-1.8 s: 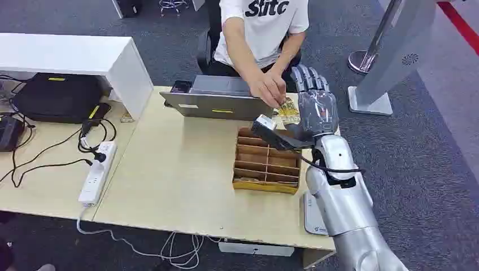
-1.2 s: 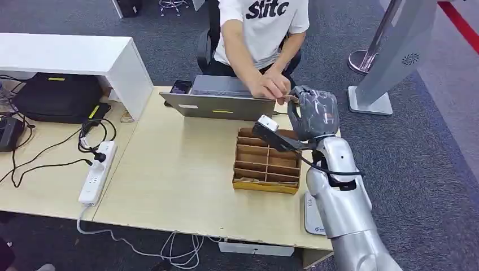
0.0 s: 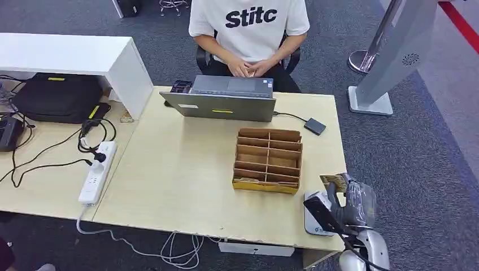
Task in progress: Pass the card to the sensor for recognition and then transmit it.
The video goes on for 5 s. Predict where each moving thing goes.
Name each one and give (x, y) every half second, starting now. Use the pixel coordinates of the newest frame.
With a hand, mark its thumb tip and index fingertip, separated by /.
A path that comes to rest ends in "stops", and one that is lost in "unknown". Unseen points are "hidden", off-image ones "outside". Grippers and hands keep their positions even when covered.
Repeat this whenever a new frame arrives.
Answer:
yellow patterned card: (334, 182) (349, 178) (341, 150) (297, 99) (261, 82) (252, 86) hidden hidden hidden hidden hidden
robot hand: (331, 185)/(340, 177) (345, 181)/(357, 172) (338, 153)/(349, 143) (295, 102)/(301, 87) (260, 87)/(265, 70) (249, 109)/(249, 76) (244, 147)/(246, 85) (257, 176)/(268, 123) (271, 190)/(282, 141) (278, 195)/(285, 149) (283, 196)/(287, 152)
human hand on the left: (248, 67)/(248, 76) (248, 68)/(246, 76) (246, 61)/(246, 68) (249, 55)/(243, 67) (252, 67)/(240, 84) (245, 72)/(245, 81) (247, 67)/(247, 74) (250, 69)/(248, 75) (247, 70)/(246, 76) (246, 69)/(244, 76) (244, 69)/(242, 76)
human hand on the right: (249, 69)/(252, 76) (250, 70)/(252, 76) (255, 70)/(257, 77) (264, 69)/(266, 77) (266, 69)/(266, 76) (258, 70)/(260, 76) (251, 69)/(253, 75) (252, 71)/(253, 77) (250, 71)/(251, 77) stops

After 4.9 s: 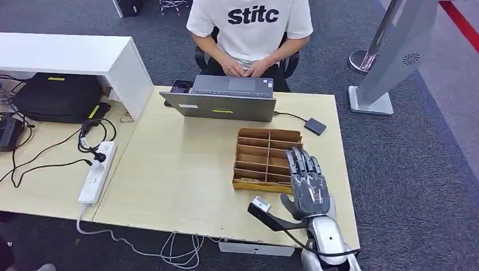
yellow patterned card: (284, 184) hidden hidden hidden hidden hidden (288, 178) (290, 165) (297, 129) (300, 113) (272, 91)
robot hand: (283, 195)/(287, 151) (282, 197)/(285, 153) (281, 199)/(283, 155) (281, 199)/(283, 159) (284, 195)/(287, 166) (288, 192)/(290, 173) (291, 185)/(294, 172) (294, 171)/(298, 158) (304, 133)/(305, 121) (307, 117)/(309, 104) (314, 120)/(332, 97)
human hand on the left: (244, 69)/(242, 76) (244, 69)/(242, 76) (243, 69)/(242, 76) (243, 70)/(242, 76) (243, 70)/(242, 76) (243, 70)/(242, 76) (243, 70)/(242, 76) (243, 70)/(242, 76) (267, 69)/(262, 80) (289, 98)/(289, 108) (265, 86)/(265, 94)
human hand on the right: (246, 71)/(249, 77) (246, 71)/(249, 77) (245, 72)/(249, 77) (245, 72)/(249, 77) (245, 72)/(249, 77) (245, 72)/(249, 77) (245, 72)/(249, 77) (245, 72)/(249, 77) (257, 69)/(258, 76) (248, 72)/(252, 77) (246, 73)/(250, 77)

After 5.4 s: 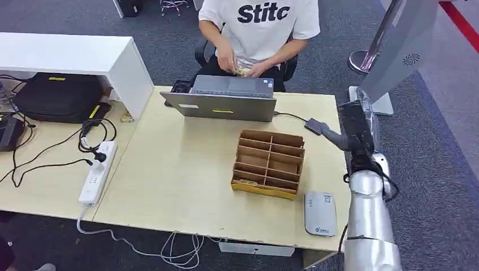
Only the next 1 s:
yellow patterned card: (243, 72) (264, 105) (284, 137)
human hand on the left: (237, 67)/(235, 73) (259, 97)/(257, 105) (282, 127)/(278, 137)

